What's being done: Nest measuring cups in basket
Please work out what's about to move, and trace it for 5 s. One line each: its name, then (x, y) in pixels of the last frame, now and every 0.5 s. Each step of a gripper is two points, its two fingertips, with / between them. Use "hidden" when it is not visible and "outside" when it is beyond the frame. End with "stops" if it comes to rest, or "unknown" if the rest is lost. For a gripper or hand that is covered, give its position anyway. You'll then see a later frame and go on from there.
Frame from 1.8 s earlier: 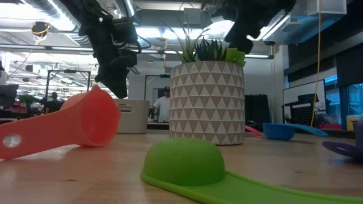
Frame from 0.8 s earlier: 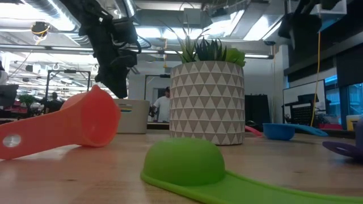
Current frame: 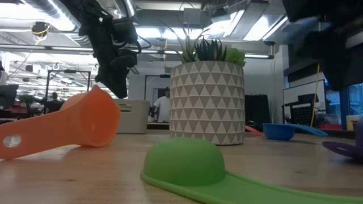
purple measuring cup: (355, 142) (355, 142) (354, 142) (354, 141) (355, 140) (355, 128) (341, 98) (310, 70) (271, 48) (237, 31) (212, 26)
robot's left gripper: (122, 98)/(126, 96) (122, 98)/(126, 96) (122, 98)/(126, 96) (122, 98)/(126, 96) (122, 98)/(126, 96) (122, 98)/(126, 97) (122, 98)/(126, 96) (123, 98)/(126, 96) (123, 98)/(126, 96) (124, 91)/(127, 89) (126, 64)/(129, 61)
robot's right gripper: outside/(340, 92) outside outside outside outside outside outside/(352, 109) (339, 72)/(316, 81) (283, 51)/(278, 61) (238, 38)/(235, 47) (210, 20)/(205, 33)

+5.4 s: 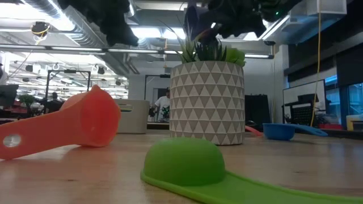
purple measuring cup: (195, 24) (187, 31) (185, 32) (185, 32) (185, 29) (185, 27) (185, 24) (185, 23) (183, 22) (178, 22) (173, 22)
robot's left gripper: (139, 44)/(139, 40) (150, 22)/(149, 16) (166, 11)/(164, 5) (179, 8)/(178, 2) (180, 3)/outside outside outside outside stops
robot's right gripper: (200, 18)/(189, 36) (194, 29)/(181, 49) (193, 29)/(180, 49) (195, 27)/(181, 48) (195, 24)/(180, 45) (194, 21)/(178, 43) (193, 17)/(176, 39) (194, 16)/(177, 38) (198, 13)/(177, 37) (198, 13)/(177, 38) (186, 27)/(174, 50)

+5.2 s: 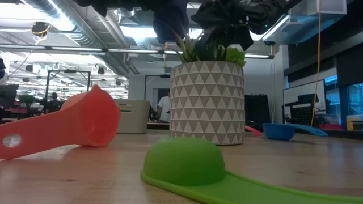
purple measuring cup: (171, 22) (168, 21) (157, 31) (140, 55) (133, 70) (130, 86) (129, 89) (127, 93) (125, 104) (125, 110) (125, 111)
robot's left gripper: outside outside (170, 7)/(170, 7) (154, 53)/(154, 53) (151, 64)/(151, 64) (147, 80)/(147, 79) (141, 89)/(141, 89) (140, 90)/(141, 90) (139, 93)/(141, 89) (138, 94)/(141, 89) (154, 71)/(156, 66)
robot's right gripper: (192, 20)/(178, 44) (201, 24)/(187, 47) (206, 42)/(196, 59) (208, 45)/(197, 60) stops

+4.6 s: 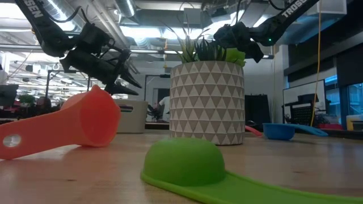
robot's left gripper: (139, 93)/(142, 87) (159, 65)/(160, 60) (165, 52)/(167, 48) (166, 51)/(168, 47) (162, 56)/(164, 50) (151, 61)/(154, 55) (151, 62)/(154, 56) (152, 61)/(154, 56) (133, 48)/(135, 43) (109, 67)/(111, 64) (103, 90)/(106, 89)
robot's right gripper: (208, 46)/(197, 60) (208, 46)/(197, 60) (208, 46)/(197, 60) (208, 46)/(197, 60) (208, 46)/(197, 60) (208, 46)/(197, 60) (208, 46)/(197, 60) (206, 45)/(195, 59) (188, 55)/(188, 66) (181, 55)/(182, 66) (168, 75)/(171, 85)

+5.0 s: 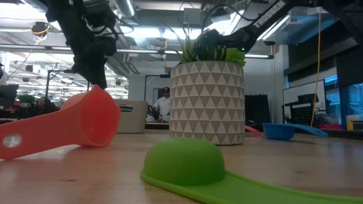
robot's left gripper: (103, 90)/(106, 89) (107, 101)/(109, 100) (110, 104)/(112, 102) (127, 90)/(130, 88) (143, 65)/(145, 63) (149, 54)/(153, 49) (163, 65)/(170, 59) (161, 87)/(167, 85) (154, 91)/(160, 89) (153, 91)/(160, 89) (152, 104)/(158, 103)
robot's right gripper: (168, 75)/(171, 85) (167, 96)/(171, 104) (164, 110)/(171, 116) (163, 109)/(170, 115) (164, 98)/(168, 103) (180, 83)/(182, 91) (189, 78)/(189, 90) (206, 73)/(205, 86) stops

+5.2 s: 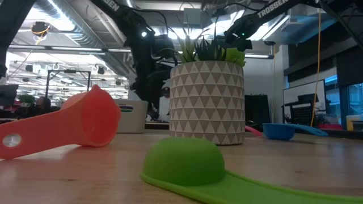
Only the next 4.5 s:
robot's left gripper: (151, 108)/(157, 107) (150, 108)/(156, 108) (151, 108)/(157, 108) (146, 115)/(152, 115) stops

